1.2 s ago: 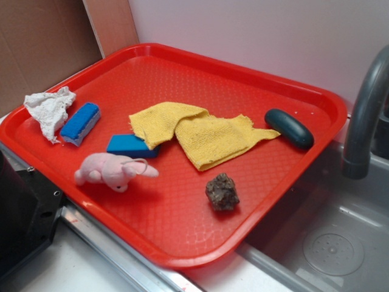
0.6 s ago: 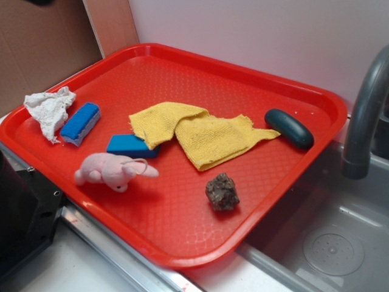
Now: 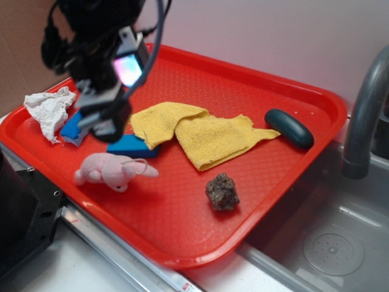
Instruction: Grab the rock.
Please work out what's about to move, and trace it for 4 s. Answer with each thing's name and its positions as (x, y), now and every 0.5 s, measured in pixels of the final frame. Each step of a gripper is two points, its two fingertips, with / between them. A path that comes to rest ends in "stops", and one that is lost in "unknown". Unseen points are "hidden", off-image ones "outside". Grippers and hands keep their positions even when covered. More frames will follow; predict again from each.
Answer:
brown rock: (222, 192) (222, 192) (222, 192) (220, 194) (215, 196) (206, 178) (142, 113) (45, 48) (59, 29)
robot's right gripper: (149, 85)/(134, 123) (151, 103)/(126, 143) (225, 157)/(202, 195) (259, 184)/(225, 225) (235, 196)/(204, 237) (237, 193)/(218, 223) (159, 112)/(152, 135) (58, 44)/(70, 55) (78, 32)/(101, 39)

